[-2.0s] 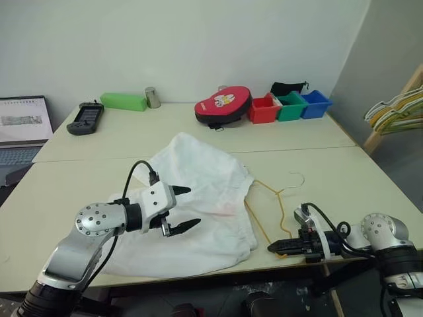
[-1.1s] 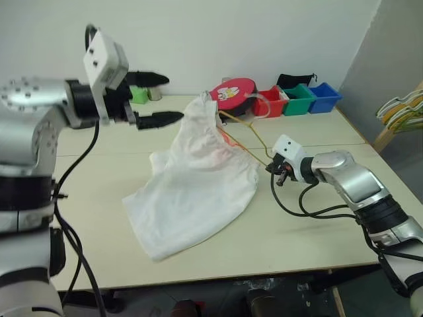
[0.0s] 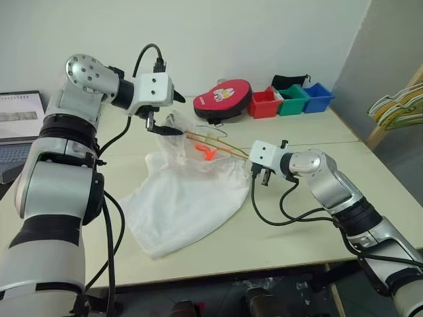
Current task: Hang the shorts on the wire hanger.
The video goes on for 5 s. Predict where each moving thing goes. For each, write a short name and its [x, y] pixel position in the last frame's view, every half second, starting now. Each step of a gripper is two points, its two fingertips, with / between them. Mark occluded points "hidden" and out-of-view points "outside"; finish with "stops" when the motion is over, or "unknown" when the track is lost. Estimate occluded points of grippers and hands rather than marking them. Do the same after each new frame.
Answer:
white shorts: [184, 188] [178, 190] [177, 194] [176, 195] [176, 196] [177, 199] [175, 200] [177, 200] [177, 199] [177, 200] [185, 206]
yellow wire hanger: [213, 141] [214, 142] [202, 140] [202, 140] [204, 142] [202, 154] [195, 133] [192, 132] [191, 131] [188, 131] [186, 165]
left gripper: [186, 102]/[183, 133] [176, 115]/[170, 145] [181, 130]/[174, 158] [181, 133]/[179, 144] [183, 140]/[181, 144] [177, 156]/[176, 160] [174, 155]/[173, 157] [171, 156]/[171, 158] [170, 155]/[169, 157] [167, 155]/[167, 157] [161, 184]/[161, 186]
right gripper: [251, 158]/[251, 161] [250, 159]/[250, 162] [242, 152]/[242, 155] [242, 151]/[242, 155] [243, 151]/[242, 157] [270, 144]/[259, 169] [237, 170]/[223, 182] [225, 173]/[221, 178] [223, 172]/[223, 175] [229, 169]/[229, 171] [247, 162]/[247, 165]

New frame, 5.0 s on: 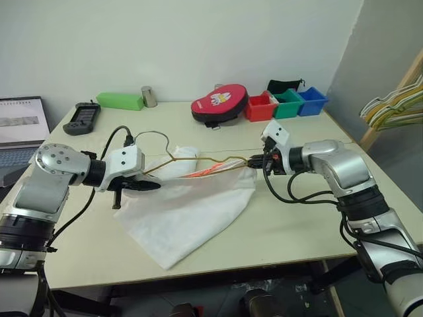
white shorts: [185, 206] [188, 207] [199, 203] [210, 199] [215, 199] [216, 198] [216, 198] [216, 198] [219, 199] [223, 200] [257, 197]
yellow wire hanger: [186, 165] [186, 162] [198, 162] [209, 162] [214, 163] [214, 162] [215, 163] [215, 163] [218, 162] [231, 157] [299, 153]
left gripper: [161, 185]/[161, 187] [163, 178]/[163, 180] [173, 175]/[172, 177] [183, 172]/[182, 174] [187, 171]/[186, 174] [189, 169]/[188, 172] [189, 170]/[188, 173] [188, 169]/[187, 172] [188, 143]/[190, 166] [177, 132]/[184, 163] [228, 136]/[240, 167]
right gripper: [247, 162]/[247, 164] [248, 168]/[248, 170] [239, 165]/[238, 168] [229, 162]/[229, 165] [245, 162]/[243, 169] [252, 156]/[248, 181] [247, 159]/[248, 177] [247, 164]/[247, 168] [253, 168]/[253, 172] [266, 173]/[266, 176] [309, 190]/[308, 193]

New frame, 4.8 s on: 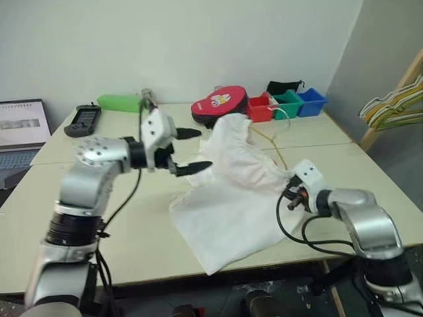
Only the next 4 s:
white shorts: [236, 197] [288, 198] [326, 197] [365, 196] [387, 195] [386, 195] [390, 221] [399, 224] [403, 243]
yellow wire hanger: [266, 148] [349, 162] hidden hidden hidden hidden hidden hidden hidden
left gripper: [202, 133]/[213, 163] [268, 141]/[280, 173] [297, 132]/[310, 166] [326, 123]/[341, 160] [343, 117]/[360, 155] [345, 118]/[362, 157] [342, 121]/[357, 160] [217, 132]/[256, 152] [153, 148]/[202, 157]
right gripper: [286, 182]/[285, 185] [344, 201]/[342, 205] outside outside outside outside outside [332, 132]/[288, 137] [315, 137]/[274, 142]

